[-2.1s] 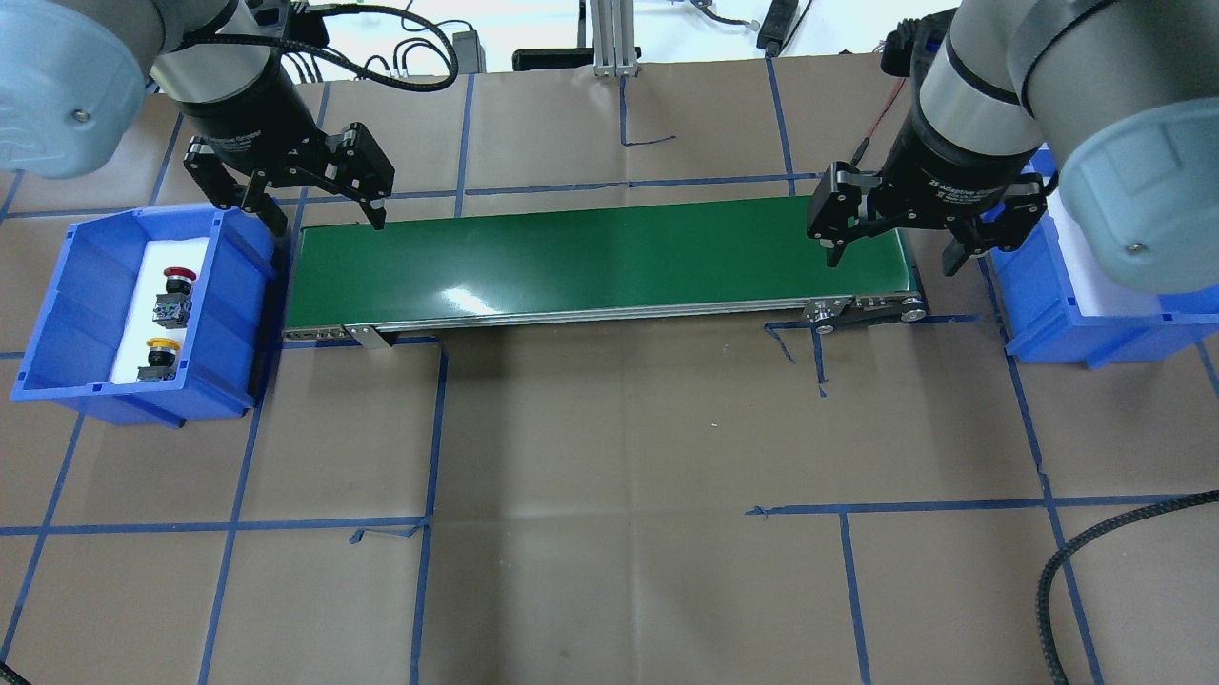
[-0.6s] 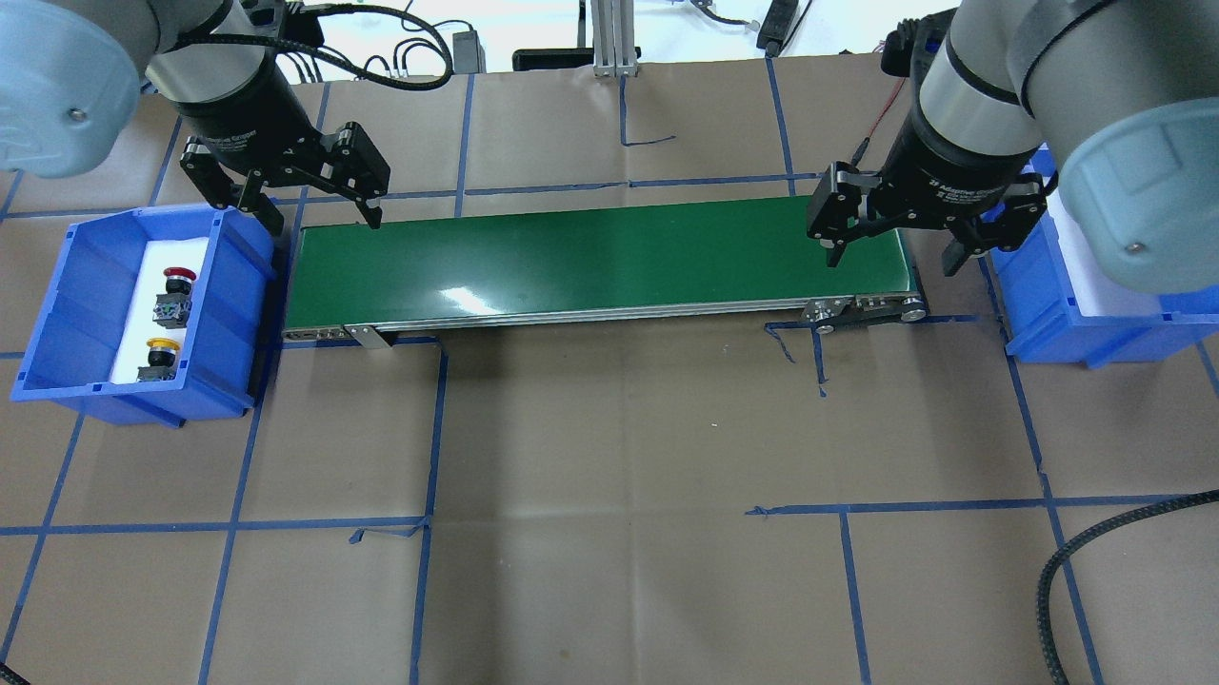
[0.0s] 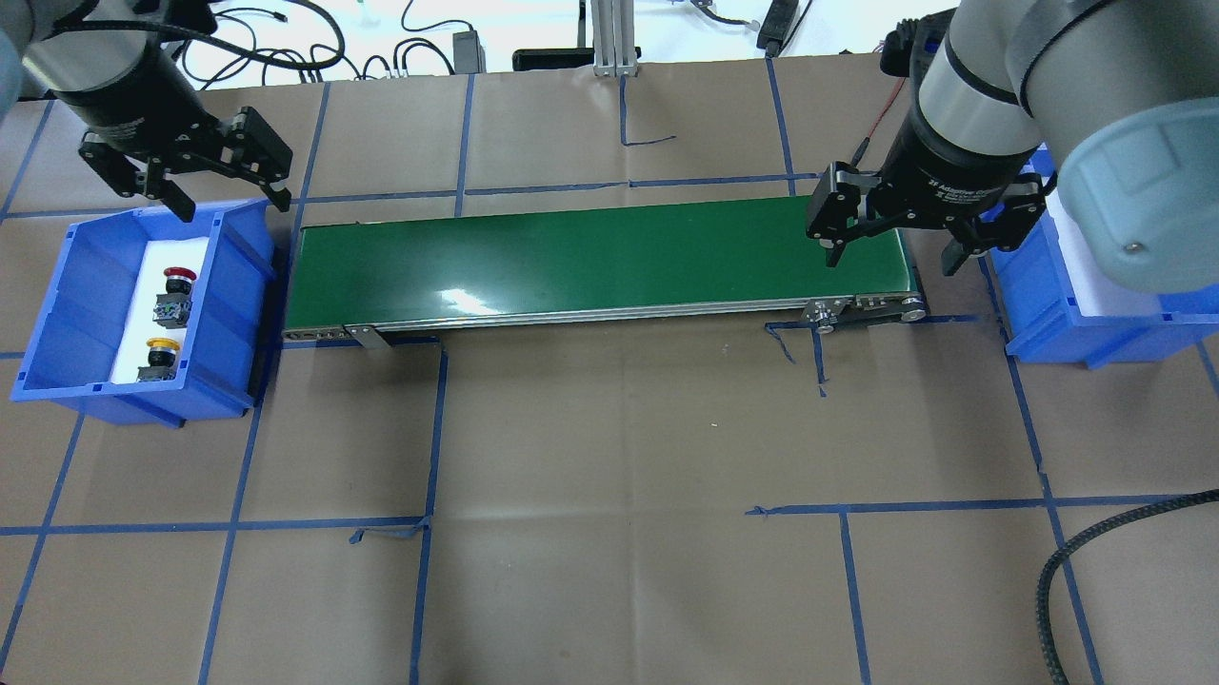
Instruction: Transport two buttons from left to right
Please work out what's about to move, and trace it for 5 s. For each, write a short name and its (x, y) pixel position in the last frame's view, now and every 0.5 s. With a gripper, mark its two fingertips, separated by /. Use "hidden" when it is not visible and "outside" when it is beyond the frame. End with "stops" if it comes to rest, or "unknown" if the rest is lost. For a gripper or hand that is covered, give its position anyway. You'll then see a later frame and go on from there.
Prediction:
yellow-capped push button: (160, 358) (160, 358) (160, 358) (160, 358) (160, 358) (160, 358) (160, 358) (160, 358) (156, 358) (104, 346) (82, 298)
robot's left gripper: (197, 216)/(285, 206) (87, 228)/(171, 220) outside/(65, 261) (0, 288)/(75, 288) (54, 320)/(125, 321) (95, 345)/(162, 345) (126, 361)/(189, 361) (137, 363)/(193, 363) (153, 368)/(181, 367) (100, 343)/(130, 342) (54, 288)/(87, 288)

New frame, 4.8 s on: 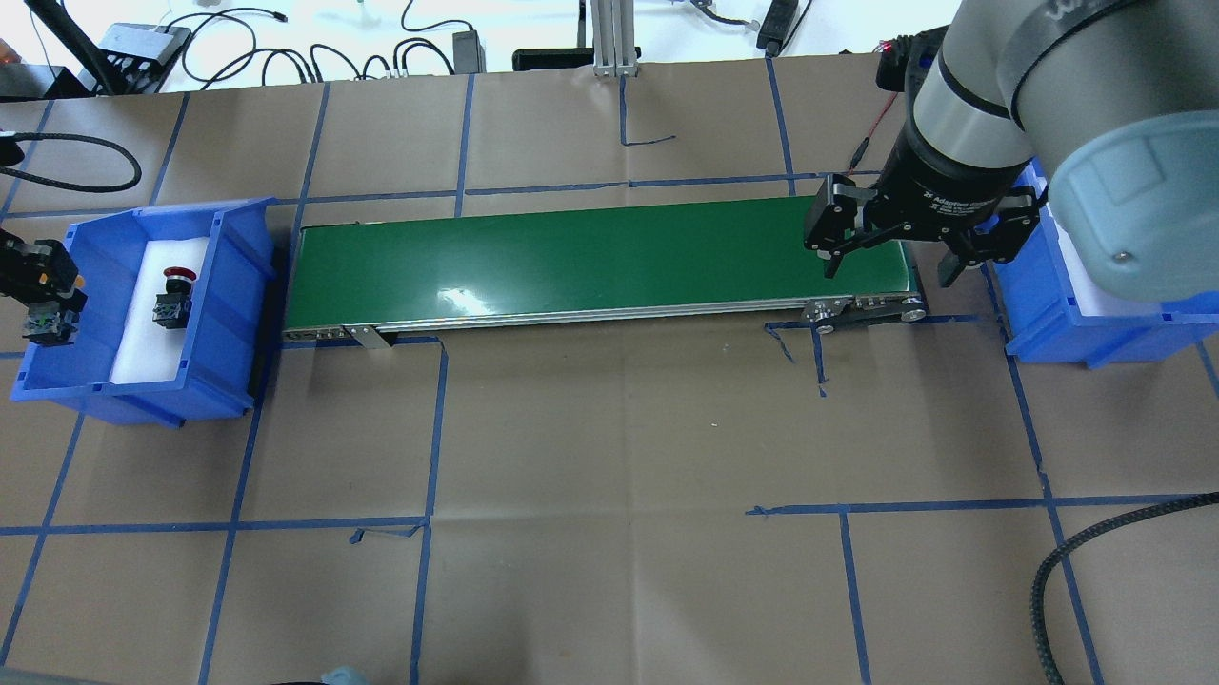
yellow-capped push button: (53, 314) (141, 264) (262, 232) (310, 243) (354, 255) (390, 264) (407, 261) (422, 259) (440, 257) (458, 257) (475, 255)
robot's left gripper: (52, 306)/(83, 306) (123, 253)/(156, 254) (251, 223)/(283, 223) (339, 241)/(368, 241) (363, 254)/(391, 255) (351, 247)/(402, 248) (318, 219)/(388, 221) (282, 210)/(360, 212) (227, 209)/(306, 210) (121, 233)/(196, 235) (69, 257)/(142, 257)

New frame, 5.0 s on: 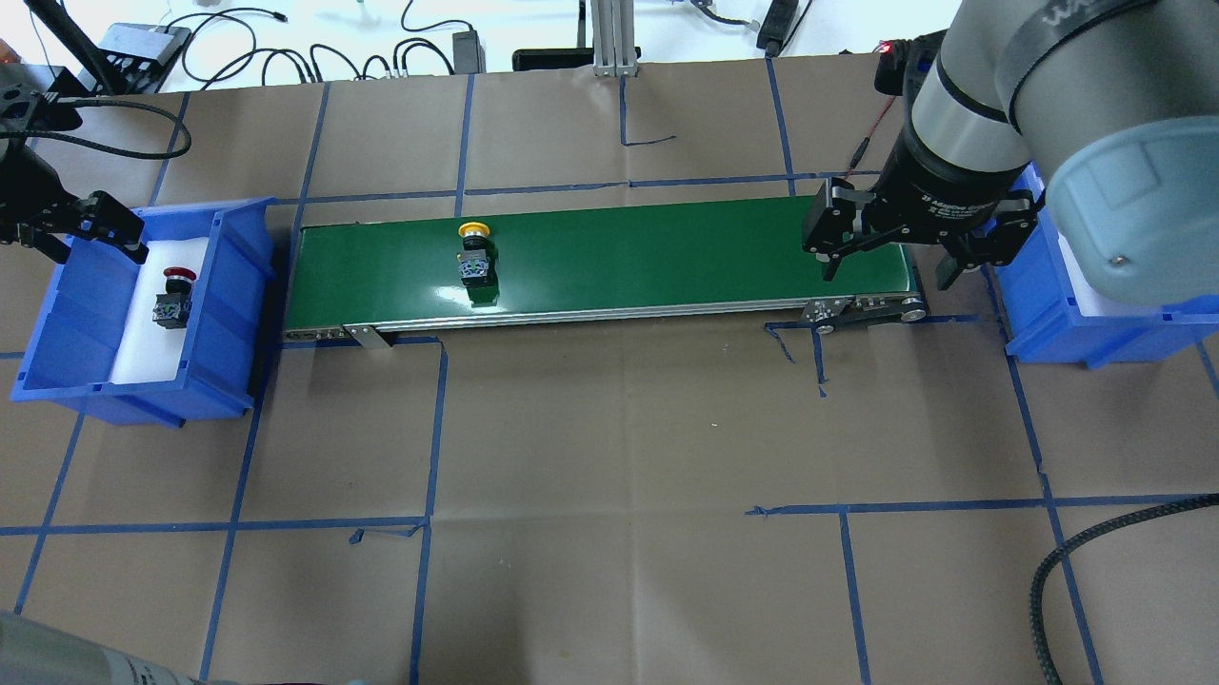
yellow-capped push button: (474, 255) (493, 253) (511, 253) (528, 251) (545, 249) (563, 249) (580, 248) (597, 246) (616, 245) (635, 244) (653, 242)
red-capped push button: (175, 297) (175, 297) (175, 297) (175, 297) (175, 297) (175, 297) (161, 284) (106, 246) (99, 221) (190, 205) (272, 213)
robot's left gripper: (69, 257)/(142, 256) (84, 265)/(154, 265) (113, 282)/(178, 281) (140, 302)/(204, 302) (143, 299)/(205, 300) (157, 301)/(197, 301) (152, 289)/(181, 290) (97, 250)/(129, 251) (70, 225)/(104, 225) (170, 206)/(205, 206) (265, 212)/(300, 211)
robot's right gripper: (832, 272)/(937, 280) (833, 272)/(937, 280) (833, 272)/(937, 280) (833, 272)/(937, 280) (833, 272)/(937, 280) (833, 272)/(937, 280) (832, 271)/(937, 280) (833, 272)/(937, 280) (834, 269)/(938, 277) (820, 258)/(920, 266) (795, 209)/(883, 217)

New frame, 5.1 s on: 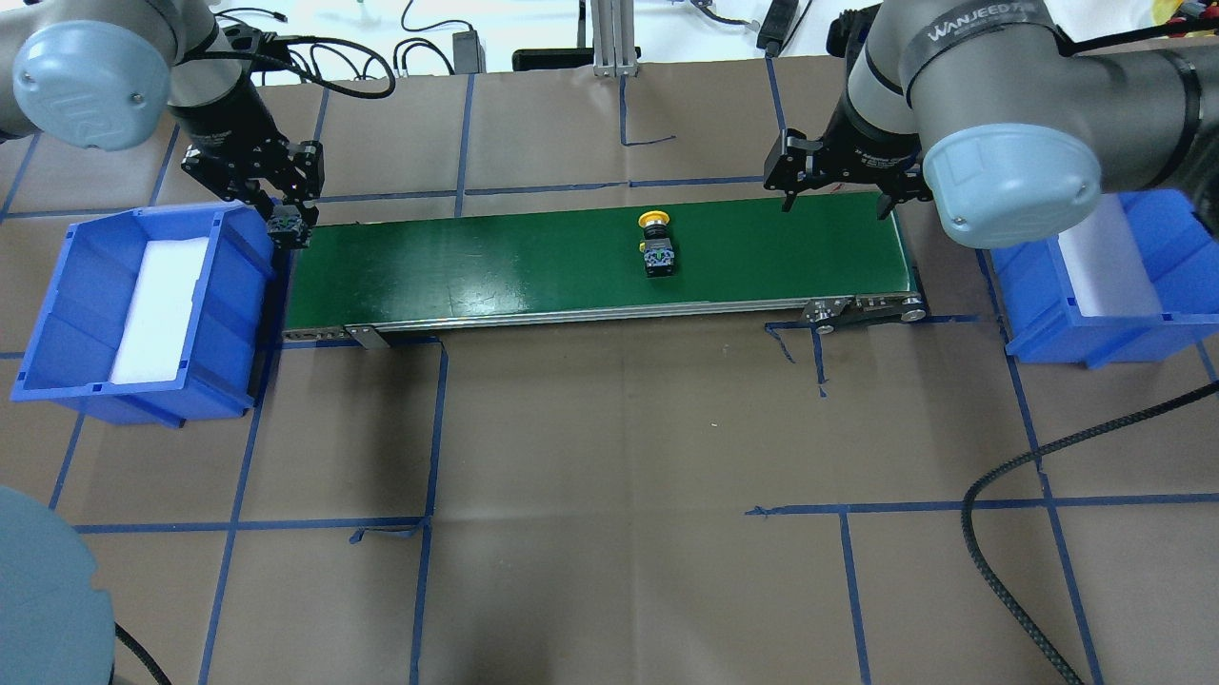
yellow-capped push button: (657, 242) (675, 241) (692, 240) (710, 240) (727, 239) (744, 238) (760, 238) (777, 235) (800, 221) (957, 162) (1193, 148)
red-capped push button: (290, 219) (310, 234) (331, 250) (352, 264) (368, 263) (384, 262) (400, 261) (418, 260) (434, 259) (451, 257) (467, 257)
robot's left gripper: (276, 219)/(311, 218) (302, 245)/(335, 245) (323, 264)/(354, 263) (317, 261)/(361, 260) (288, 242)/(358, 241) (262, 245)/(340, 244) (257, 261)/(346, 261) (255, 267)/(346, 266) (276, 265)/(368, 263) stops
robot's right gripper: (791, 204)/(877, 212) (765, 210)/(843, 223) (776, 227)/(851, 242) (771, 213)/(844, 228) (760, 199)/(830, 212) (746, 205)/(814, 217) (742, 220)/(809, 232) (743, 234)/(804, 243) (776, 227)/(809, 228) (929, 158)/(969, 155) (1163, 154)/(1206, 149)

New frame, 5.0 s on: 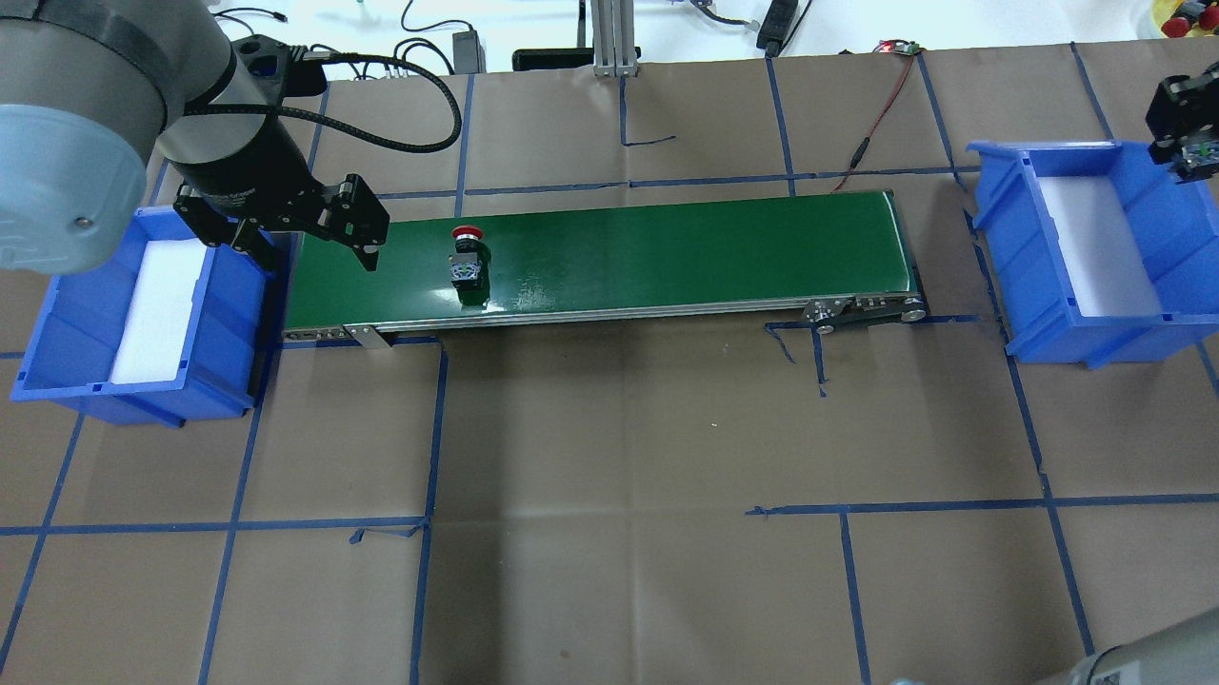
yellow-capped push button: (1194, 147) (1162, 205) (1126, 251) (1108, 273) (1101, 283) stops
red-capped push button: (467, 257) (484, 255) (502, 255) (518, 253) (536, 252) (555, 251) (571, 250) (589, 249) (607, 248) (624, 247) (642, 246)
robot's right gripper: (1161, 153)/(1204, 148) (1145, 202)/(1183, 197) (1104, 250)/(1139, 244) (1090, 274)/(1123, 269) (1079, 291)/(1112, 287) (1080, 291)/(1120, 286) (1089, 273)/(1145, 265) (1120, 230)/(1198, 219) (1098, 218)/(1185, 203) (995, 188)/(1088, 179) (866, 196)/(956, 204)

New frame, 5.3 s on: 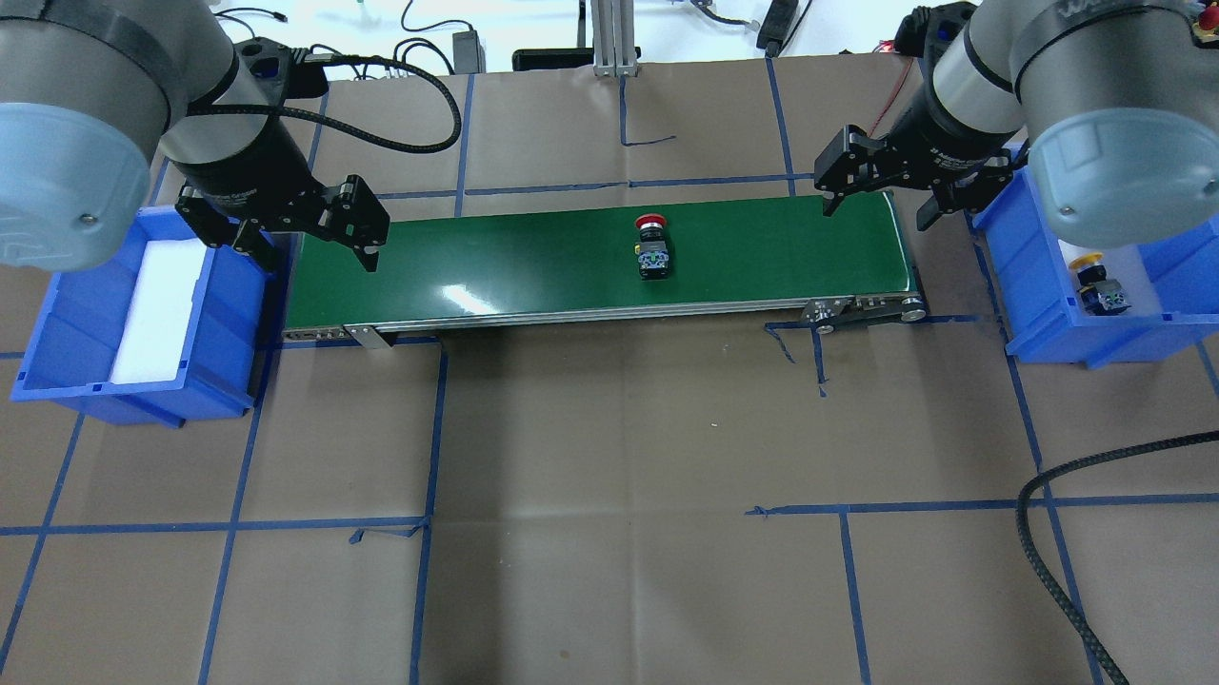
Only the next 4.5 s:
red-capped push button: (651, 245) (671, 243) (687, 242) (711, 241) (739, 240) (764, 240) (786, 237) (810, 227) (926, 165) (1113, 123)
robot's right gripper: (832, 207)/(919, 220) (817, 220)/(898, 227) (805, 196)/(881, 201) (770, 210)/(841, 214) (742, 216)/(809, 221) (740, 238)/(804, 243) (764, 255)/(810, 256) (793, 243)/(824, 242) (900, 176)/(935, 175) (1104, 133)/(1143, 130)

